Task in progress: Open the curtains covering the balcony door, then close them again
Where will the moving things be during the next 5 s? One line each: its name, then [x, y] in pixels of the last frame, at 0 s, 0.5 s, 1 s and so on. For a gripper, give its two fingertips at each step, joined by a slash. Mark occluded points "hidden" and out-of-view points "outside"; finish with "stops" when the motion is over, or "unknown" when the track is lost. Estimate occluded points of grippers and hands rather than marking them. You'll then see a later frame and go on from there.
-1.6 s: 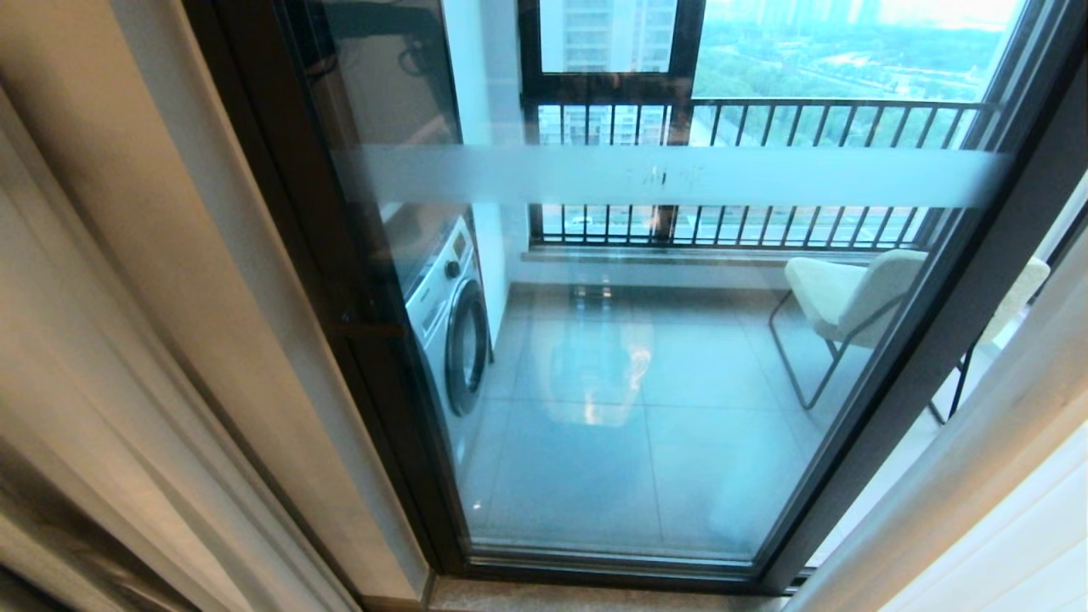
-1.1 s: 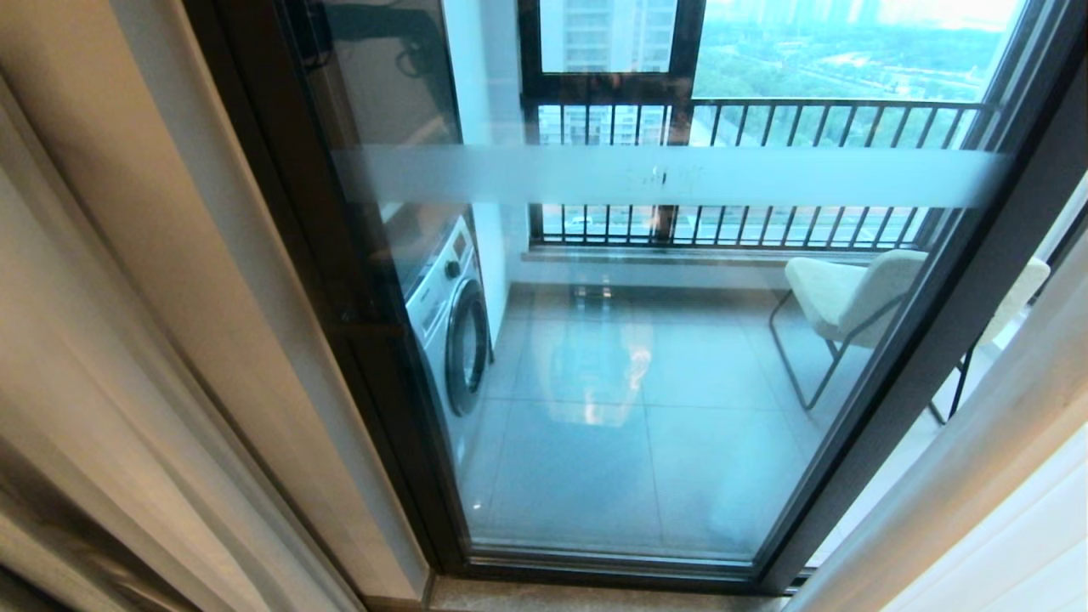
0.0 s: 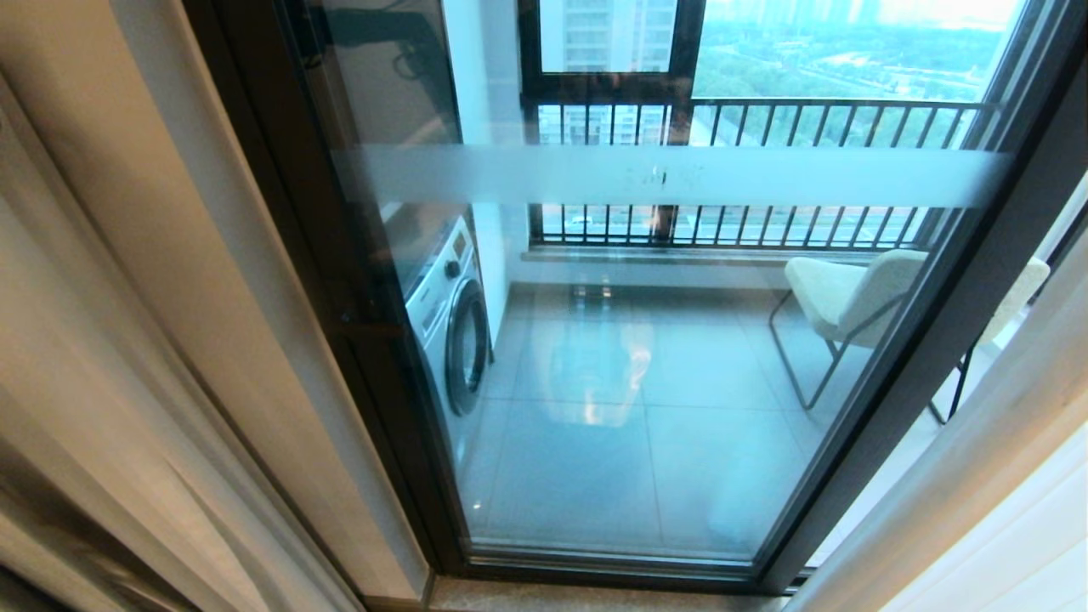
sheer white curtain: [116, 428] [122, 414] [129, 400] [151, 373] [173, 350] [192, 339] [196, 337] [188, 337] [175, 340] stops
sheer white curtain: [995, 490] [995, 490] [995, 490] [995, 490] [995, 490] [995, 490] [995, 490] [995, 490] [995, 490] [993, 485] [982, 454]

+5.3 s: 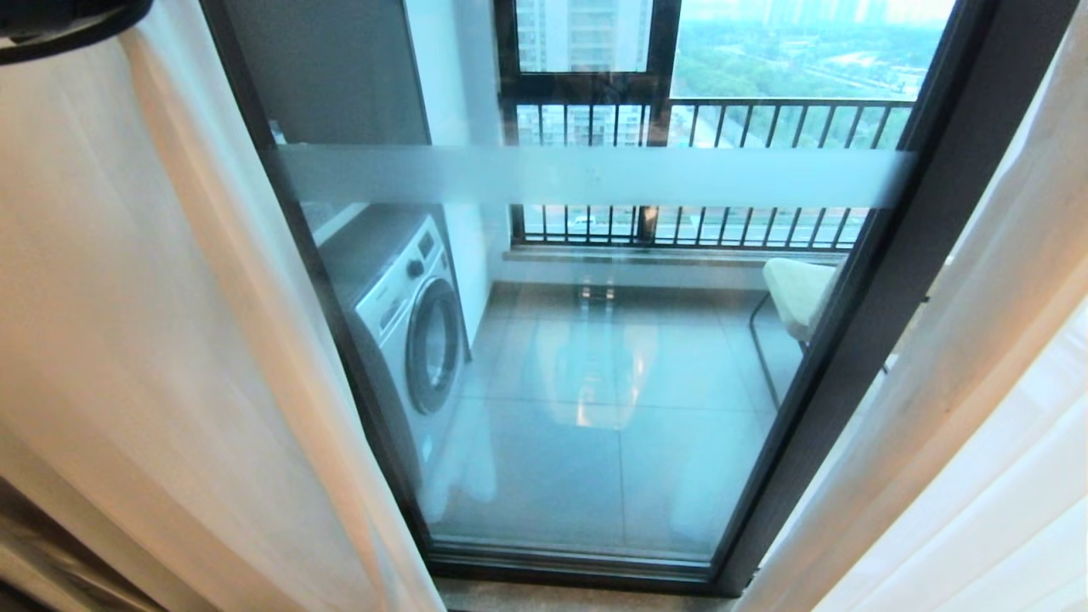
sheer white curtain: [969, 417] [942, 371] [913, 336] [874, 321] [828, 311] [784, 304] [743, 301] [705, 297] [699, 297] [697, 297] [687, 297]

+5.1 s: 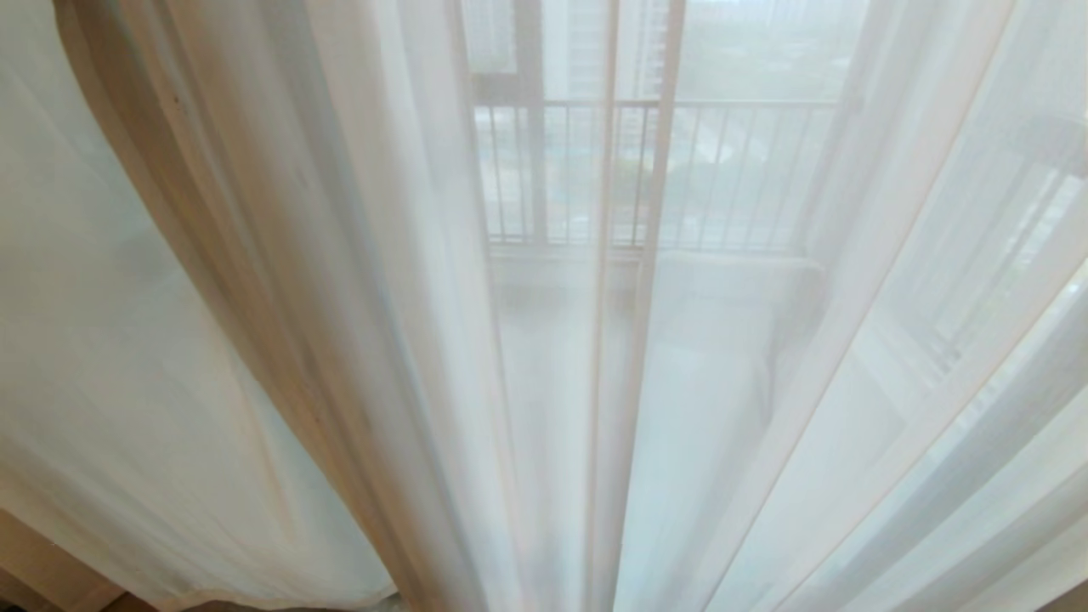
sheer white curtain: [160, 348] [150, 356] [150, 357] [163, 346] [168, 349] [151, 383] [131, 427] [130, 426] [145, 385] [193, 339] [255, 319]
sheer white curtain: [683, 297] [671, 297] [672, 297] [692, 297] [711, 297] [712, 297] [694, 297] [680, 297] [680, 297] [698, 297] [707, 299]

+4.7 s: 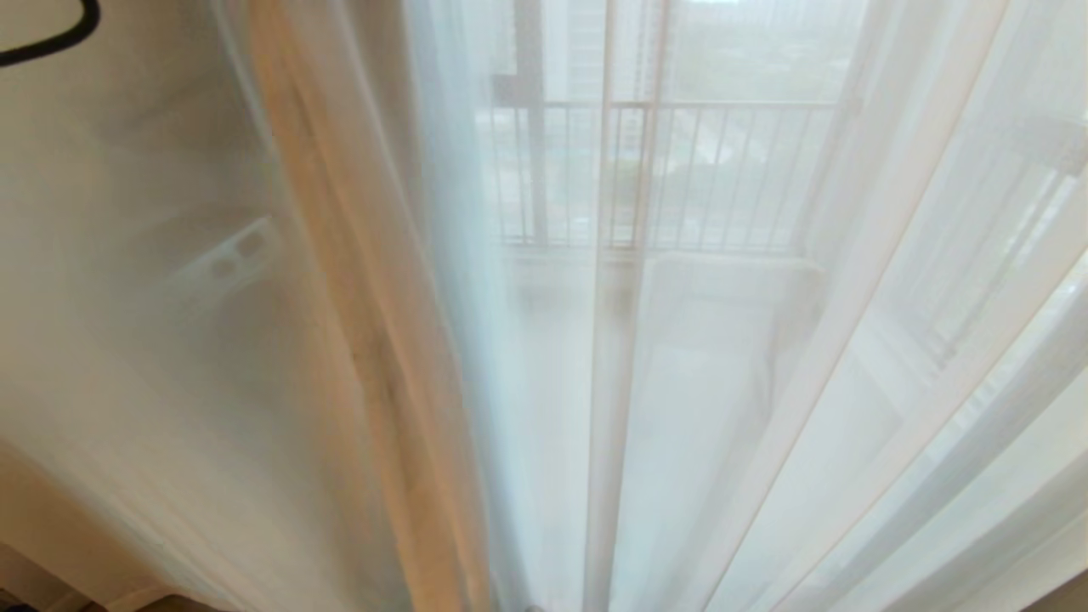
sheer white curtain: [212, 323] [276, 317] [340, 311] [397, 306] [416, 306] [409, 306] [390, 306] [357, 307] [306, 312] [255, 324] [204, 335]

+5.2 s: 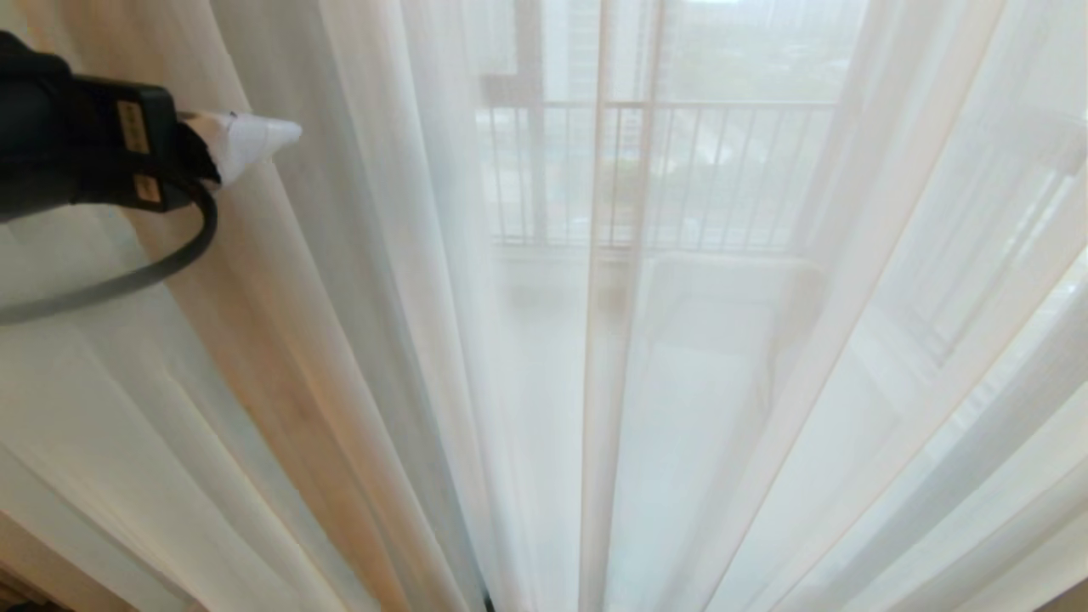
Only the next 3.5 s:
sheer white curtain: [184, 340] [162, 353] [150, 360] stops
left gripper: [301, 131]/[289, 126] [222, 223]/[211, 218] [175, 279]/[165, 274] outside outside outside outside outside

